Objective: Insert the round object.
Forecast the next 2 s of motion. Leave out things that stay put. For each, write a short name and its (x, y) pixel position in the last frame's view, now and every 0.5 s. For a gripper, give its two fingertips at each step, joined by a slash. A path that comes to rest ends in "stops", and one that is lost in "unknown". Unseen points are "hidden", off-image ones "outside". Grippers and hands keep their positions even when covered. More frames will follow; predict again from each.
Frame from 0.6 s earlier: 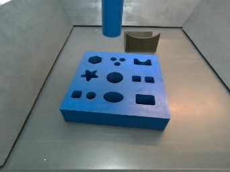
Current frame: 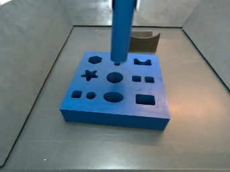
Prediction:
blue cylinder: (122, 28) (119, 39) (118, 50) (120, 60) (120, 68)
robot gripper: (111, 9)/(138, 11) (108, 25)/(134, 27) (107, 40)/(131, 43) (110, 51)/(133, 53) (109, 59)/(131, 60)

